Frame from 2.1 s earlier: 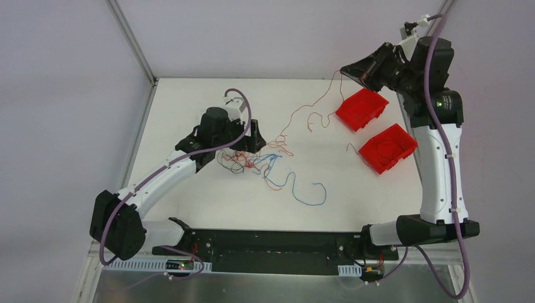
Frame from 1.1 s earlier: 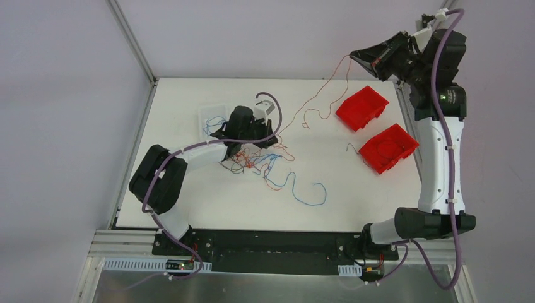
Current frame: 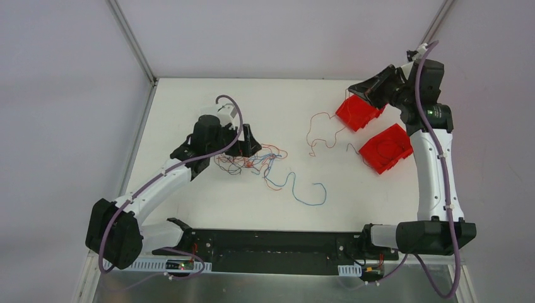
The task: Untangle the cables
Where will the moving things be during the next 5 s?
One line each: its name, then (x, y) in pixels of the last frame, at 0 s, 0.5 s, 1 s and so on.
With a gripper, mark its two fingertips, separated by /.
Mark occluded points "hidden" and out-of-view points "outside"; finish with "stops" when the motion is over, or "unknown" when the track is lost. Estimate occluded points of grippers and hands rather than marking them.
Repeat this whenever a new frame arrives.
orange cable: (326, 127) (318, 127) (331, 99) (355, 69) (360, 69) (378, 61) (382, 69) (377, 86) (373, 97) (367, 105) (364, 108)
robot's left gripper: (242, 143)/(261, 146) (274, 115)/(291, 125) (261, 125)/(279, 136) (232, 136)/(254, 145) stops
robot's right gripper: (351, 88)/(351, 88) (332, 90)/(332, 90) (348, 58)/(348, 58) (373, 38)/(373, 38) (388, 32)/(388, 32) (406, 23)/(406, 23) (410, 29)/(410, 29) (402, 52)/(402, 52) (398, 62)/(398, 62) (381, 75)/(381, 75) (376, 87)/(376, 87)

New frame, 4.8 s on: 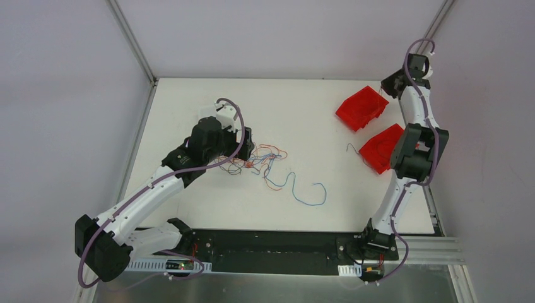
orange cable: (364, 107) (363, 109) (359, 112) (342, 126) (333, 135) (333, 136) (333, 136) (333, 136) (332, 135) (331, 129) (332, 128)
red plastic bin: (362, 108) (361, 109) (359, 110) (342, 125) (332, 135) (332, 136) (332, 136) (332, 136) (331, 135) (330, 127) (332, 126)
robot's left gripper: (231, 137)/(254, 145) (229, 138)/(251, 146) (227, 139)/(250, 147) (224, 140)/(247, 148) (224, 140)/(247, 149) (225, 141)/(248, 149) (222, 143)/(246, 148) (227, 155)/(250, 157) (229, 163)/(251, 164) (230, 169)/(252, 169) (230, 174)/(252, 174)
robot's right gripper: (383, 86)/(383, 86) (366, 104)/(366, 104) (354, 120)/(354, 120) (336, 134)/(336, 134) (329, 135)/(329, 135) (337, 113)/(337, 113) (334, 111)/(341, 116) (323, 119)/(336, 126) (318, 158)/(332, 165) (321, 147)/(335, 153) (302, 157)/(318, 161)

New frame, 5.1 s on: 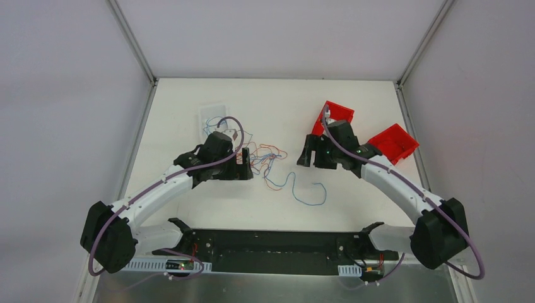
blue cable: (294, 182) (294, 182) (294, 182) (294, 182) (294, 182) (295, 181) (292, 149) (292, 120) (292, 115) (289, 132) (285, 143)
blue cable: (265, 162) (265, 162) (265, 162) (265, 162) (265, 162) (265, 162) (268, 157) stops
robot's left gripper: (231, 175)/(253, 175) (231, 182)/(253, 182) (232, 182)/(253, 182) (232, 181)/(253, 181) (232, 181)/(252, 181) (225, 181)/(247, 182) (226, 167)/(249, 169) (238, 144)/(258, 151) (244, 146)/(263, 153) (244, 140)/(263, 150) (263, 124)/(278, 134)
robot's right gripper: (298, 162)/(315, 164) (298, 179)/(318, 179) (291, 190)/(313, 189) (285, 183)/(305, 184) (287, 176)/(296, 176) (297, 173)/(297, 173) (298, 137)/(298, 137) (303, 82)/(303, 82) (299, 84)/(299, 84) (290, 107)/(290, 107) (283, 123)/(283, 123)

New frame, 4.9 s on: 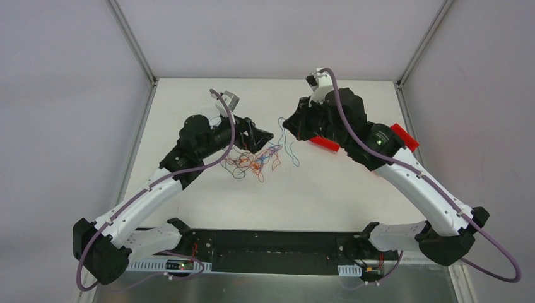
blue cable: (285, 143) (283, 143) (283, 143) (279, 141) (270, 135) (264, 128) (257, 122) (207, 110) (212, 120) (214, 125) (216, 125)
robot's left gripper: (255, 123)/(273, 133) (274, 125)/(284, 136) (272, 128)/(281, 140) (285, 138)/(287, 140) (275, 126)/(275, 126) (269, 118)/(269, 118) (264, 114)/(264, 114) (210, 84)/(210, 84) (214, 93)/(214, 93) (216, 107)/(216, 107) (218, 96)/(218, 96)
robot's right gripper: (285, 123)/(285, 123) (281, 122)/(281, 122) (282, 122)/(282, 122) (279, 121)/(279, 121) (286, 143)/(303, 141) (262, 170)/(280, 161) (256, 146)/(256, 146) (280, 157)/(280, 157) (284, 159)/(284, 159) (286, 162)/(286, 162) (288, 161)/(288, 161)

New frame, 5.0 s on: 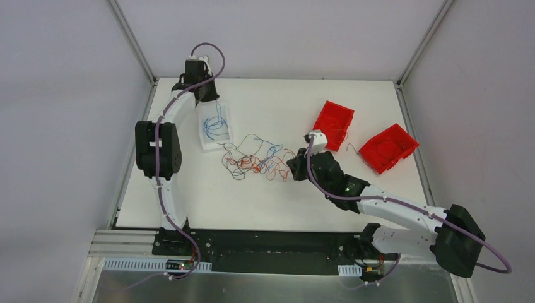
orange cable: (261, 165) (261, 165) (262, 166) (262, 167) (265, 171) (267, 175) (273, 188) (277, 201) (278, 203) (275, 201) (268, 195)
black cable: (239, 160) (239, 160) (240, 160) (240, 161) (243, 163) (246, 165) (253, 173) (260, 182) (262, 183) (260, 182) (253, 174)
blue cable: (270, 155) (270, 155) (269, 155) (269, 156) (269, 159) (269, 161) (277, 169) (285, 178) (287, 179) (286, 179) (280, 179)
robot's left gripper: (218, 96)/(218, 96) (220, 122)/(220, 122) (216, 117)/(222, 115) (215, 109)/(235, 105) (207, 121)/(228, 113) (228, 168)/(247, 163) (232, 179)/(250, 174) (237, 184)/(259, 180) (243, 183)/(262, 180) (257, 175)/(257, 175) (235, 158)/(235, 158)
robot's right gripper: (288, 162)/(288, 162) (287, 164)/(287, 164) (288, 163)/(288, 163) (290, 168)/(290, 168) (292, 178)/(292, 178) (294, 178)/(294, 178) (318, 187)/(318, 187) (303, 192)/(327, 194) (304, 192)/(324, 193) (313, 189)/(313, 189) (340, 160)/(348, 163)

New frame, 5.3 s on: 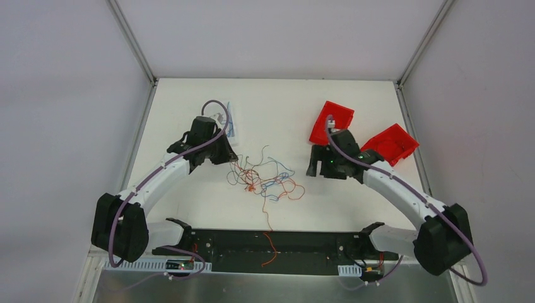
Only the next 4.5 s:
orange cable: (264, 192) (264, 192) (263, 190) (268, 180) (280, 164) (287, 152) (287, 150) (288, 157) (288, 151) (287, 149)
black cable: (248, 170) (247, 170) (246, 170) (244, 169) (256, 169) (267, 168) (268, 168) (271, 164) (279, 148) (283, 136)
blue cable: (276, 179) (275, 179) (272, 179) (277, 176) (281, 175) (287, 174) (288, 174) (290, 174) (291, 167) (291, 163)
robot's left gripper: (238, 157)/(238, 157) (238, 158)/(238, 158) (238, 158)/(238, 158) (228, 159)/(228, 159) (222, 166)/(233, 162) (245, 141)/(262, 146) (281, 147)/(287, 152) (288, 141)/(288, 141) (296, 98)/(296, 98) (296, 114)/(296, 114)
robot's right gripper: (308, 174)/(326, 175) (293, 189)/(307, 183) (290, 180)/(290, 180) (330, 139)/(330, 139) (356, 85)/(356, 85) (340, 54)/(340, 54) (337, 47)/(337, 47) (331, 88)/(331, 88) (306, 136)/(306, 136) (296, 138)/(296, 137)

